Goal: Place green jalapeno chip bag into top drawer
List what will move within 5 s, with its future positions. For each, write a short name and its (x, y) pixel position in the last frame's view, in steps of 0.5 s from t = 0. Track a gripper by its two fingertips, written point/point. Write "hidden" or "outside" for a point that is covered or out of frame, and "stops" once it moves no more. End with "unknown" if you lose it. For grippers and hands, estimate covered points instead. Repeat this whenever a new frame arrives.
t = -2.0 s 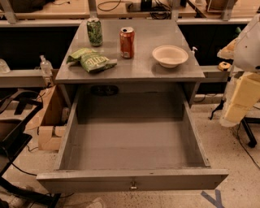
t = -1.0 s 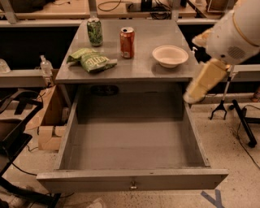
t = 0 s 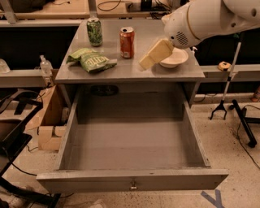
green jalapeno chip bag: (92, 61) (92, 61) (92, 61) (92, 61) (92, 61) (92, 61) (92, 61) (92, 61) (90, 60) (87, 60) (86, 60)
yellow-fingered robot gripper: (141, 68)/(162, 19) (136, 68)/(157, 21) (123, 65)/(143, 24) (111, 60)/(130, 21) (100, 54)/(117, 19) (89, 52)/(105, 19) (78, 57)/(94, 26) (75, 64)/(93, 35) (77, 66)/(90, 43) (79, 65)/(86, 51) (80, 64)/(85, 54)

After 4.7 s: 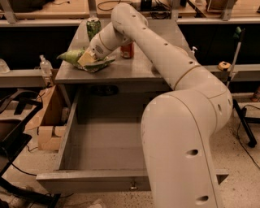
yellow-fingered robot gripper: (80, 65)/(85, 54) (80, 64)/(85, 55) (80, 63)/(84, 56) (80, 63)/(83, 56) (80, 63)/(83, 56) (80, 63)/(83, 56) (80, 63)/(83, 56) (80, 63)/(83, 56) (80, 63)/(83, 56) (80, 62)/(83, 55) (80, 58)/(83, 52)

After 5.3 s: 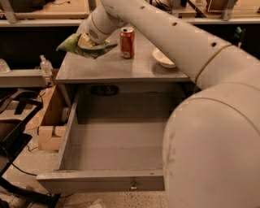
green jalapeno chip bag: (86, 46) (88, 25) (100, 14) (116, 36) (121, 61) (128, 81) (140, 99) (146, 106) (145, 105) (142, 106) (135, 106)
yellow-fingered robot gripper: (79, 45)/(82, 39) (78, 22)/(82, 17) (89, 9)/(93, 4) (108, 34)/(114, 28) (116, 60)/(121, 54) (123, 80)/(129, 73) (136, 98)/(141, 91) (144, 105)/(148, 100) (143, 103)/(147, 99) (140, 104)/(146, 98) (136, 105)/(145, 98)

